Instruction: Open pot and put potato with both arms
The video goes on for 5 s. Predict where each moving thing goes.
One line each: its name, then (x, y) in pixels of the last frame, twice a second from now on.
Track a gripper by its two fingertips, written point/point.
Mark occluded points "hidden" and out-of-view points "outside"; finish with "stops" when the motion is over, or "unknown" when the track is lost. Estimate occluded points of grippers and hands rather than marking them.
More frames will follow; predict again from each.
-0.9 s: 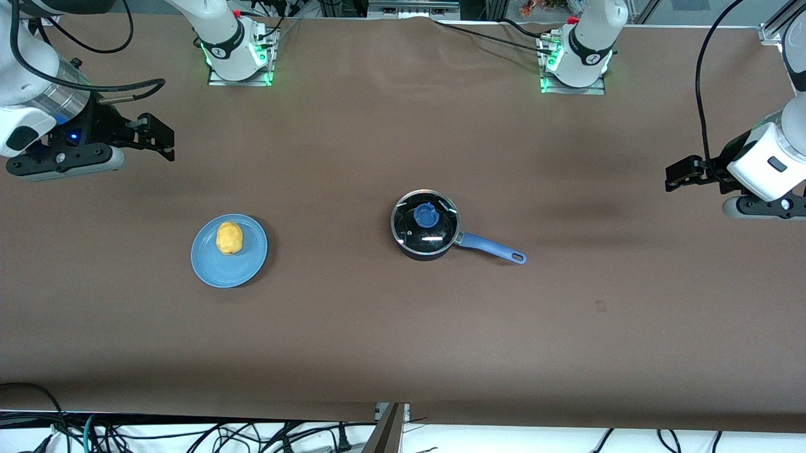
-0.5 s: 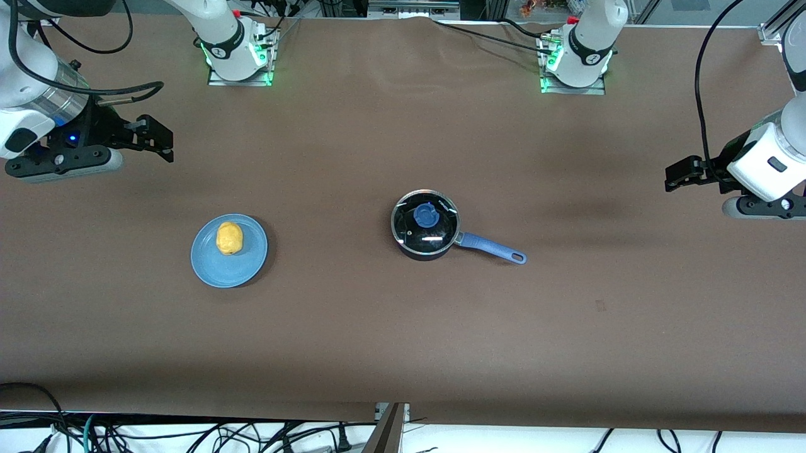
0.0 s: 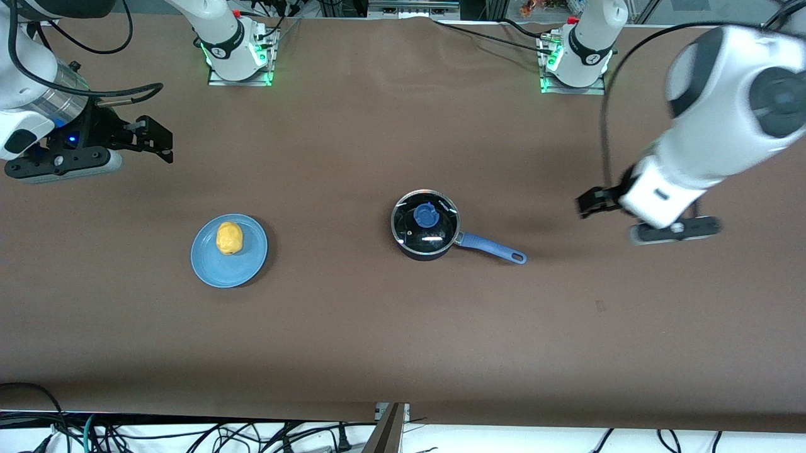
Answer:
glass lid with blue knob: (424, 221) (424, 221) (424, 221) (424, 221) (424, 221) (424, 221) (449, 227) (505, 239) (561, 252) (605, 259) (633, 258)
robot's left gripper: (581, 214)/(626, 209) (475, 236)/(513, 227) (435, 235)/(471, 224) (419, 231)/(453, 218) (409, 224)/(442, 210) (408, 223)/(435, 212) (412, 221)/(432, 213) (421, 223)/(443, 217) (504, 248)/(529, 247) (622, 253)/(647, 258) (648, 249)/(670, 253)
robot's right gripper: (118, 167)/(169, 159) (118, 167)/(169, 160) (117, 168)/(169, 160) (115, 168)/(166, 161) (114, 168)/(166, 161) (122, 174)/(172, 167) (154, 196)/(198, 191) (180, 211)/(218, 206) (199, 227)/(233, 221) (208, 237)/(241, 231) (216, 235)/(241, 231)

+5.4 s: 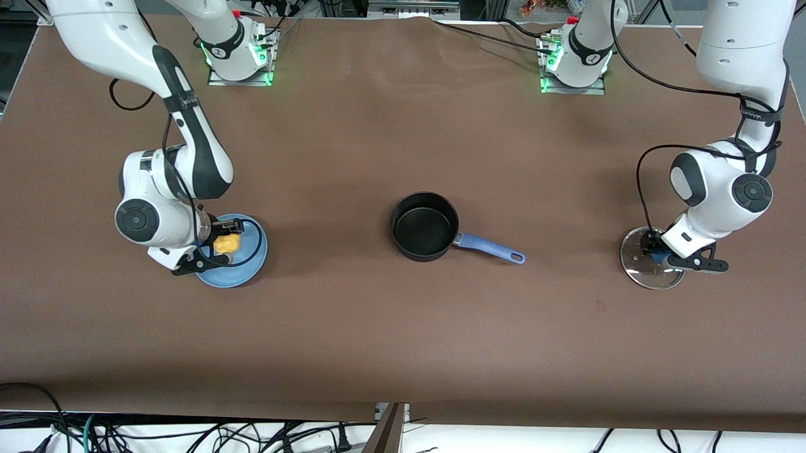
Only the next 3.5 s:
yellow potato: (227, 239) (277, 223) (384, 216) (406, 222) (427, 227) (440, 230) stops
robot's left gripper: (645, 252)/(671, 254) (658, 244)/(695, 247) (696, 209)/(741, 207) (676, 193)/(726, 191) stops
robot's right gripper: (214, 235)/(237, 231) (265, 216)/(290, 214) (372, 202)/(395, 205) (404, 202)/(429, 208) (363, 215)/(398, 224) (279, 209)/(320, 217) (162, 142)/(206, 147) (115, 123)/(161, 121)

